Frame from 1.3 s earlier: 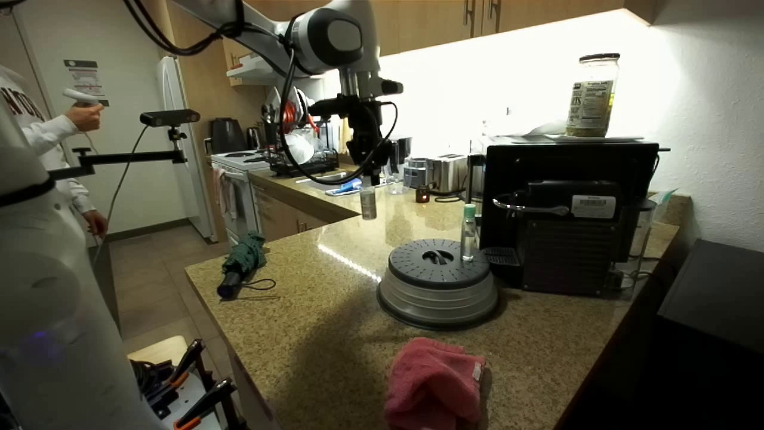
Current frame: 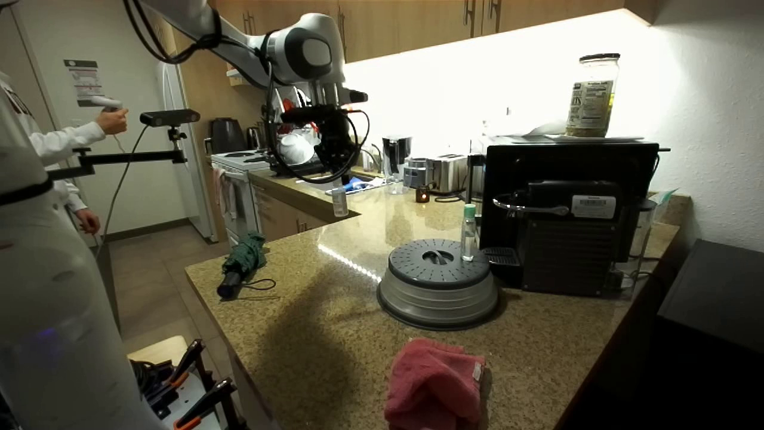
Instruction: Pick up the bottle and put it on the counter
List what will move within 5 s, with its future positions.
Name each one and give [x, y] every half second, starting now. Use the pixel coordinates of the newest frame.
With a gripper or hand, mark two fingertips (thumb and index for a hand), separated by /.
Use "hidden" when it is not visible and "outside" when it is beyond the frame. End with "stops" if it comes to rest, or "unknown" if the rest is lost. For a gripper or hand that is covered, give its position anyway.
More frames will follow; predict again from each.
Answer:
small clear bottle with white cap: [339, 199] [338, 206] [336, 214] [335, 224] [335, 233] [336, 236] stops
hand on the right: [119, 111]/[128, 110] [125, 119]/[133, 117] [130, 127]/[138, 126] [133, 137]/[142, 135] [136, 140]/[145, 139] [137, 141]/[146, 139] [137, 141]/[147, 139] [131, 135]/[141, 133] [118, 123]/[129, 120] [102, 114]/[113, 112] [79, 112]/[91, 111]
gripper: [345, 185]/[339, 184] [343, 192]/[337, 191] [343, 202]/[337, 201] [343, 215]/[337, 214] [343, 223]/[337, 222] [342, 228]/[336, 227] [344, 228]/[338, 227] [350, 228]/[334, 224] [359, 221]/[335, 216] [384, 200]/[360, 195] [420, 185]/[397, 180]

